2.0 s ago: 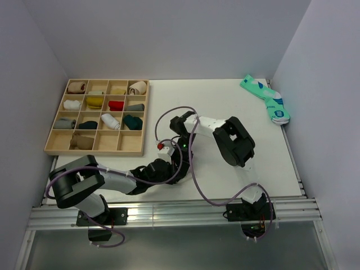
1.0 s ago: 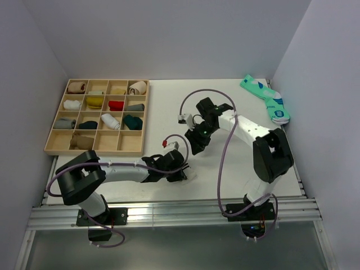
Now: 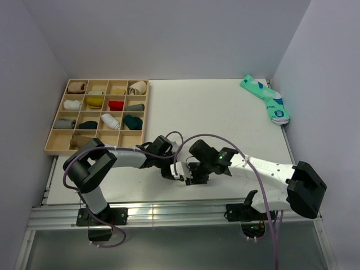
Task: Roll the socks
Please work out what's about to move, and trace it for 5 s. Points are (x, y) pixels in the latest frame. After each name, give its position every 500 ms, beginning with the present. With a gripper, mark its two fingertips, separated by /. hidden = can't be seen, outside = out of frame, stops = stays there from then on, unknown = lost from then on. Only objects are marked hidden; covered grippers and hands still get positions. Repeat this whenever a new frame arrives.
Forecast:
robot's left gripper: (183, 180)/(183, 180) (183, 181)/(183, 181) (183, 181)/(183, 181) (179, 181)/(180, 180) (176, 180)/(177, 179) (173, 180)/(173, 180) (169, 177)/(169, 177) (173, 176)/(176, 176) (176, 178)/(180, 180) (179, 178)/(183, 180) (184, 180)/(184, 180)
robot's right gripper: (192, 183)/(190, 176) (188, 185)/(186, 179) (188, 182)/(187, 180) (187, 181)/(186, 180) (186, 180)/(185, 179) (185, 177)/(185, 176) (189, 180)/(189, 179) stops

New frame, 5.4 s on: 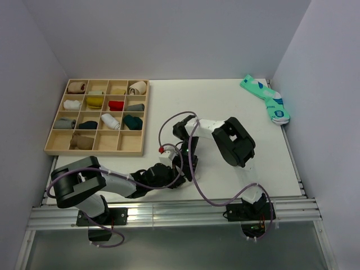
white sock with black stripes: (184, 181) (185, 182) (185, 184) (185, 186) (184, 188) (181, 189) (178, 187) (178, 186) (178, 185) (182, 184) (182, 184)
robot's left gripper: (185, 180)/(185, 180) (182, 181)/(182, 181) (182, 187)/(182, 187) (183, 191)/(183, 191) (183, 191)/(183, 191) (183, 190)/(183, 190) (182, 190)/(182, 190) (178, 187)/(178, 187) (169, 180)/(171, 180) (161, 182)/(162, 181) (166, 184)/(167, 184)
robot's right gripper: (190, 180)/(191, 177) (192, 166)/(194, 162) (199, 166)/(200, 159) (196, 181)/(195, 175) (193, 190)/(192, 185) (193, 194)/(191, 189) (190, 192)/(189, 190) (187, 190)/(187, 189) (180, 187)/(180, 186) (186, 185)/(186, 184) (186, 185)/(186, 184)

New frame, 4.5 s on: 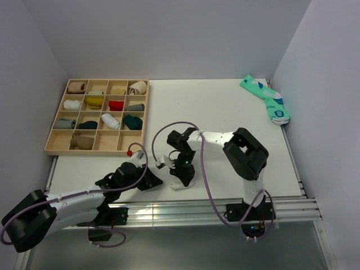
robot's left gripper: (161, 182)/(162, 181) (166, 184)/(167, 184) (173, 179)/(176, 181) (176, 179)/(179, 182) (178, 182)/(181, 184) (181, 182)/(181, 182) stops
robot's right gripper: (186, 185)/(186, 184) (186, 185)/(186, 184) (185, 185)/(185, 184) (185, 185)/(186, 185) (186, 185)/(186, 185) (187, 186)/(187, 183) (188, 184)/(190, 177) (191, 175)/(194, 167) (194, 162)/(197, 154) (206, 165)/(207, 156) (200, 183)/(198, 172)

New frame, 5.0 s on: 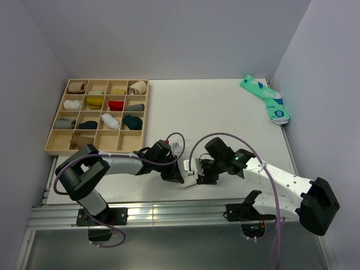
robot's left gripper: (183, 182)/(183, 182) (184, 181)/(184, 181) (183, 181)/(183, 181) (180, 178)/(181, 178) (168, 173)/(171, 172) (163, 176)/(167, 175) (169, 177)/(174, 177) (168, 175)/(174, 176) (172, 179)/(176, 178) (177, 189)/(181, 184) (174, 188)/(178, 182)
robot's right gripper: (200, 183)/(198, 172) (194, 189)/(191, 180) (190, 187)/(188, 180) (187, 183)/(186, 180) (186, 182)/(185, 180) stops

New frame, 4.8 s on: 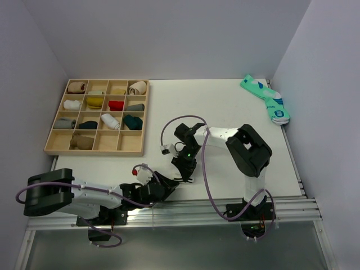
white sock with black stripes: (184, 178) (184, 178) (181, 172) (177, 168) (172, 165) (170, 165) (170, 164) (169, 165) (168, 167) (167, 170) (164, 169)
robot's left gripper: (174, 188)/(178, 182) (176, 185)/(180, 180) (175, 180)/(177, 174) (173, 175)/(175, 169) (171, 172)/(172, 166) (169, 170)/(170, 163) (167, 168)/(167, 162) (165, 167)/(166, 160) (165, 165)/(165, 159) (164, 162)/(164, 158) (162, 162)/(162, 160)
robot's right gripper: (185, 181)/(185, 179) (184, 180)/(185, 179) (183, 176)/(184, 175) (177, 169)/(178, 167) (173, 165)/(174, 163) (171, 165)/(172, 163) (171, 166)/(172, 164) (170, 166)/(171, 164) (169, 169)/(170, 167) (167, 173)/(167, 171) (165, 173)/(166, 171)

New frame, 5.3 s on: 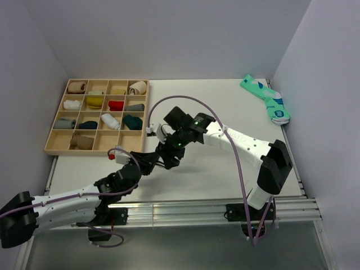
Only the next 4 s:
white sock with black stripes: (160, 164) (135, 127) (114, 125) (111, 132) (108, 140) stops
robot's left gripper: (158, 153)/(159, 151) (131, 118)/(131, 116) (106, 120)/(106, 117) (103, 129)/(104, 126) (105, 137)/(106, 134) (106, 138)/(107, 135) (105, 139)/(106, 136) (104, 140)/(107, 134) (101, 143)/(105, 135)
robot's right gripper: (166, 168)/(169, 159) (194, 139)/(199, 129) (207, 121)/(215, 111) (205, 122)/(212, 113) (203, 121)/(210, 113) (202, 123)/(209, 115) (202, 125)/(208, 117) stops

